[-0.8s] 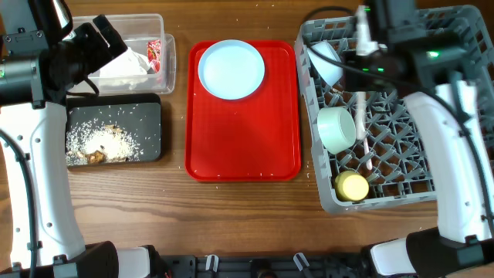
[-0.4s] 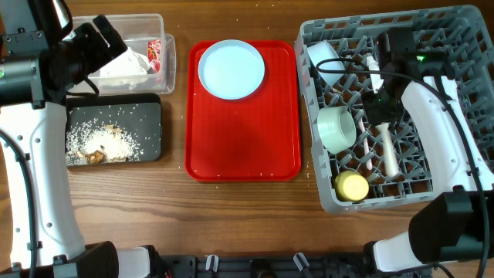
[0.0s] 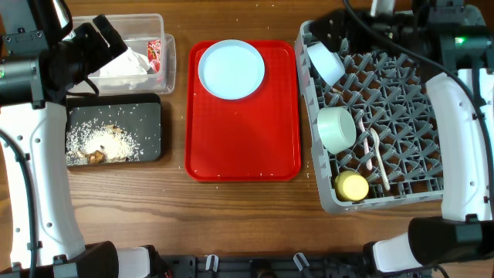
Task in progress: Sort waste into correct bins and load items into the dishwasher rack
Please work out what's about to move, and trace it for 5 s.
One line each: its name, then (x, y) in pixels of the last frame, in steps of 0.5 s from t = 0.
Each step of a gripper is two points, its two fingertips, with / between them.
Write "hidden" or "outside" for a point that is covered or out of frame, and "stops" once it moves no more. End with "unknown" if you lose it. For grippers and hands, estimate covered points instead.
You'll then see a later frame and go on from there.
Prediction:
light blue plate: (232, 69) (232, 69) (228, 85) (294, 74) (360, 63) (374, 60) stops
robot's right gripper: (308, 25)/(339, 22) (253, 69)/(268, 74) (261, 91)/(261, 92) (428, 20)/(428, 20) (398, 45)/(412, 40) (446, 44)/outside (451, 125)/outside (356, 126)/(407, 115) (334, 149)/(377, 136) stops

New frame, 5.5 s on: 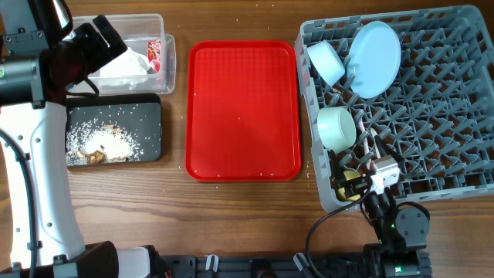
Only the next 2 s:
robot's left gripper: (78, 63)/(118, 37) (78, 63)/(118, 37) (78, 63)/(117, 37) (91, 111)/(138, 106) (122, 148)/(162, 146)

